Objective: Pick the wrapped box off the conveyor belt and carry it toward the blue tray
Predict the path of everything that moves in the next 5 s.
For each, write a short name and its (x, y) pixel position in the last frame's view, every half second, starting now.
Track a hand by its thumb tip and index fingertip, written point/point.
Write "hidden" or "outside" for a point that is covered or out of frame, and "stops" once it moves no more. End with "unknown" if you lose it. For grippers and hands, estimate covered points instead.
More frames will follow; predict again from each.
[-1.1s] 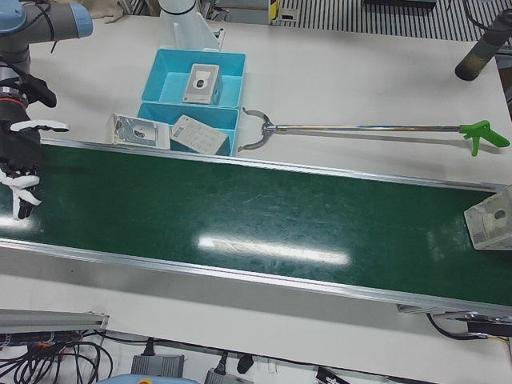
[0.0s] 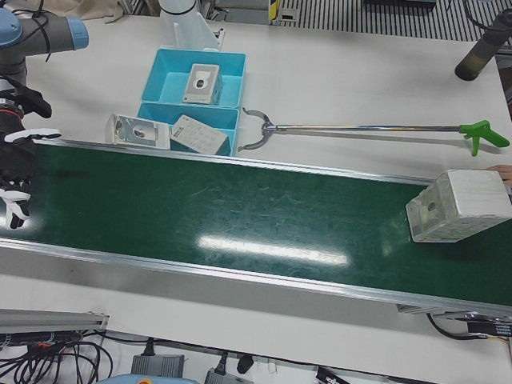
plastic-wrapped white box: (459, 206) (428, 203) (397, 200) (366, 196) (336, 193) (302, 189) (269, 185) (234, 181) (199, 178) (166, 174) (134, 171)
left black and white robot hand: (61, 134)/(30, 197) (64, 133)/(34, 197) (67, 134)/(38, 196) (69, 135)/(42, 193) (71, 136)/(46, 191) (69, 134)/(44, 191) (67, 133)/(41, 191) (66, 131)/(38, 193) (66, 131)/(35, 196) (70, 131)/(39, 195) (74, 131)/(47, 193)
human hand on the right: (502, 183)/(483, 178) (498, 183)/(477, 178) stops

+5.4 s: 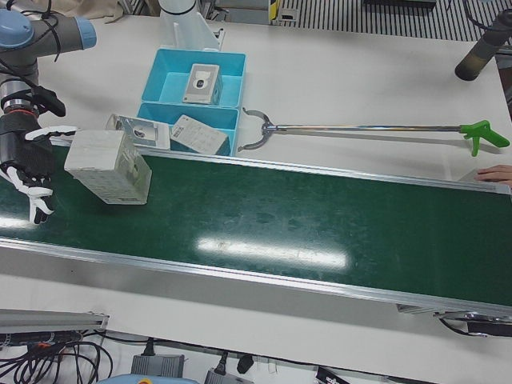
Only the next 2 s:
plastic-wrapped white box: (110, 168) (85, 164) (76, 146) (89, 107) (137, 89)
left black and white robot hand: (78, 131)/(52, 192) (78, 134)/(67, 187) (80, 122)/(75, 164) (85, 86)/(71, 115) (125, 60)/(121, 98)

